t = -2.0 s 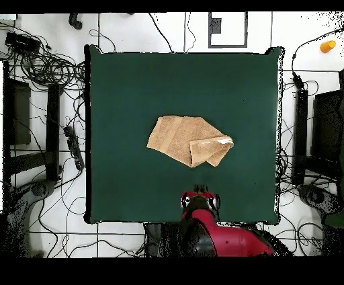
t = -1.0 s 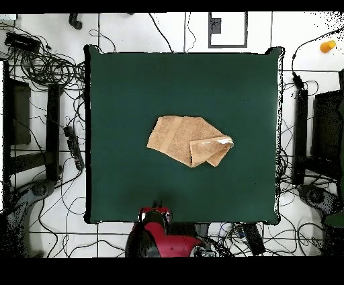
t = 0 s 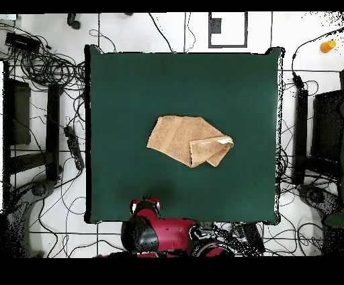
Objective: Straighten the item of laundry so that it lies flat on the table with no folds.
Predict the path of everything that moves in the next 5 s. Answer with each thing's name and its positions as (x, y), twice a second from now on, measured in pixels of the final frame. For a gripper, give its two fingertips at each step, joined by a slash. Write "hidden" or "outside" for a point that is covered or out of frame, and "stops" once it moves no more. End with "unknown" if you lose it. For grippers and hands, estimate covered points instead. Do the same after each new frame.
gripper: (147, 197)/(147, 197) (149, 185)/(149, 185) (151, 174)/(151, 174) (152, 165)/(152, 165) (150, 152)/(153, 152) (144, 148)/(155, 148) (146, 144)/(157, 143) (152, 137)/(163, 137) (157, 136)/(168, 136) (160, 139)/(170, 139) (160, 138)/(170, 137)

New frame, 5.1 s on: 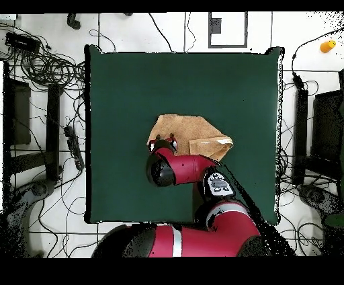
tan towel: (188, 139) (188, 138) (188, 138) (178, 145) (160, 160) (143, 182) (138, 194) (140, 197) (155, 167) (156, 164) (157, 163)
gripper: (160, 137)/(170, 136) (167, 135)/(167, 135) (167, 135)/(167, 135) (157, 147)/(157, 147) (137, 173)/(137, 173) (127, 196)/(127, 196) (116, 213)/(116, 213) (145, 181)/(145, 181) (158, 147)/(158, 147) (152, 143)/(152, 143) (164, 135)/(164, 135)

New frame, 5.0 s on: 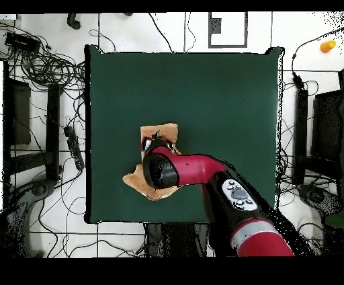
tan towel: (157, 163) (162, 157) (171, 145) (175, 137) stops
gripper: (158, 137)/(158, 137) (183, 131)/(183, 131) (193, 118)/(193, 118) (194, 109)/(195, 109) (191, 101)/(202, 102) (186, 98)/(198, 99) (155, 106)/(166, 105) (137, 117)/(147, 115) (140, 119)/(149, 118) (150, 113)/(160, 113) (152, 100)/(163, 100)

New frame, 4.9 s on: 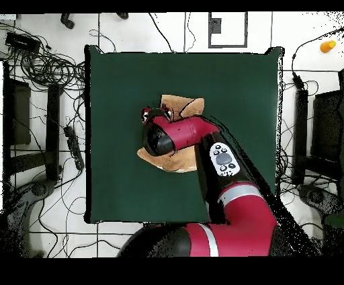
gripper: (152, 106)/(162, 106) (151, 92)/(162, 92) (147, 89)/(158, 89) (154, 88)/(166, 87) (164, 83)/(175, 83) (168, 83)/(179, 82) (169, 92)/(180, 92) (169, 103)/(179, 103) (169, 103)/(178, 102) (174, 103)/(174, 103) (174, 103)/(174, 103)

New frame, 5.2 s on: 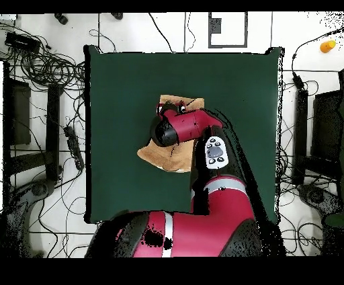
tan towel: (178, 136) (178, 136) (178, 136) (177, 136) (177, 136) (173, 136) (167, 135) (160, 133) (155, 130) stops
gripper: (171, 103)/(180, 103) (171, 103)/(181, 103) (171, 102)/(180, 102) (173, 102)/(173, 102) (172, 103)/(172, 103) (151, 114)/(151, 114) (129, 116)/(129, 116) (122, 108)/(122, 108) (124, 98)/(125, 99) (124, 88)/(135, 92) (135, 79)/(146, 84)

